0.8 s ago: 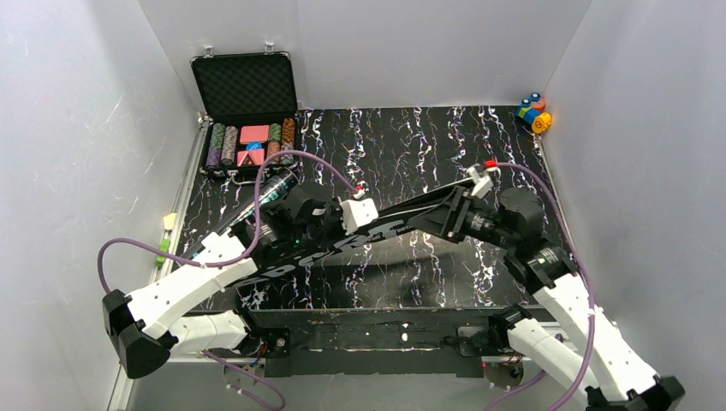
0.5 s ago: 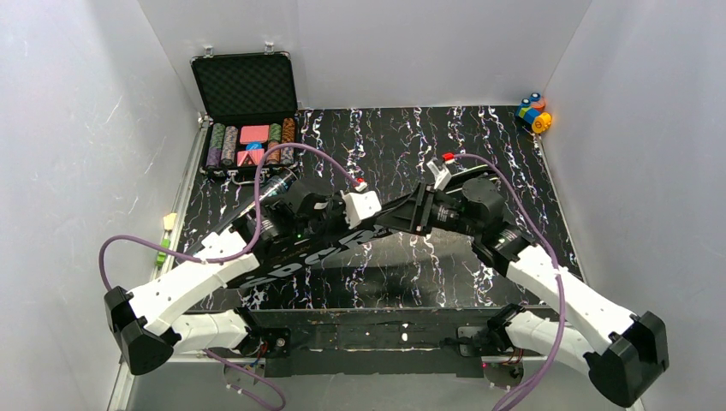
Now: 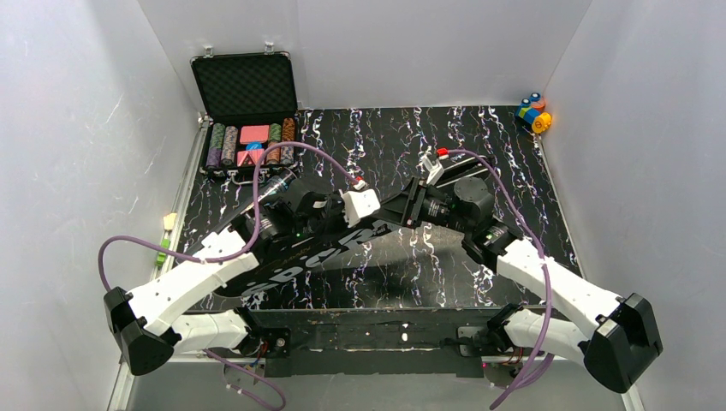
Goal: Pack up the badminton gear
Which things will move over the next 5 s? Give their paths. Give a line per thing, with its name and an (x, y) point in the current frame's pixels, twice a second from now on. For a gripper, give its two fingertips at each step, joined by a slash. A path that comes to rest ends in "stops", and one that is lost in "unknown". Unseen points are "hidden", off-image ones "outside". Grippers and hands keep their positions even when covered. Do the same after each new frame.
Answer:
black SPORT racket bag: (344, 233) (344, 233) (345, 233) (347, 233) (347, 233) (346, 233) (346, 232) (354, 229) (375, 216) (392, 212) (401, 221)
left gripper: (349, 223)/(347, 230) (349, 223)/(347, 230) (350, 223)/(348, 231) (350, 224)/(348, 232) (349, 225)/(347, 233) (349, 225)/(347, 233) (349, 225)/(347, 233) (354, 218)/(351, 226) (387, 197)/(382, 204) (406, 197)/(401, 204) (409, 197)/(405, 205)
right gripper: (377, 208)/(378, 216) (376, 211)/(377, 216) (388, 209)/(389, 213) (422, 199)/(423, 203) (462, 186)/(463, 190) (482, 173)/(483, 177) (493, 172)/(494, 177) (517, 160)/(519, 172) (525, 140)/(526, 156) (521, 137)/(524, 155) (518, 139)/(521, 157)

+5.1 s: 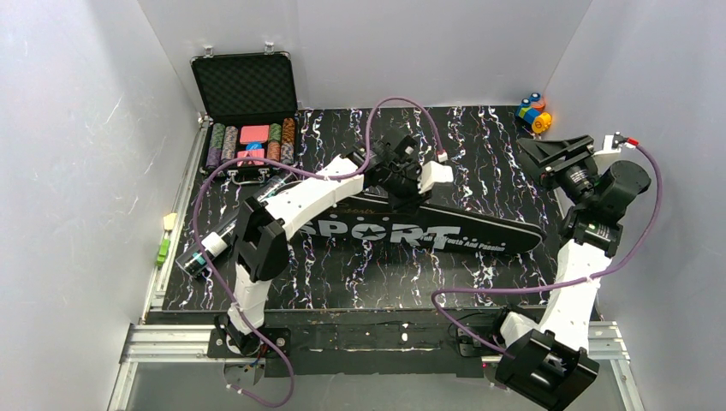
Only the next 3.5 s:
black SPORT racket bag: (403, 223) (402, 207) stops
left gripper: (410, 198)/(405, 205) (408, 175)/(399, 182) (361, 152)/(344, 169) (286, 175)/(275, 188) (277, 195)/(274, 216) (274, 201)/(274, 222) stops
right gripper: (517, 140)/(521, 158) (511, 144)/(516, 165) (487, 152)/(491, 172) (485, 175)/(474, 199) (489, 197)/(478, 221) (486, 200)/(476, 222) (483, 200)/(474, 222) (490, 191)/(480, 213)

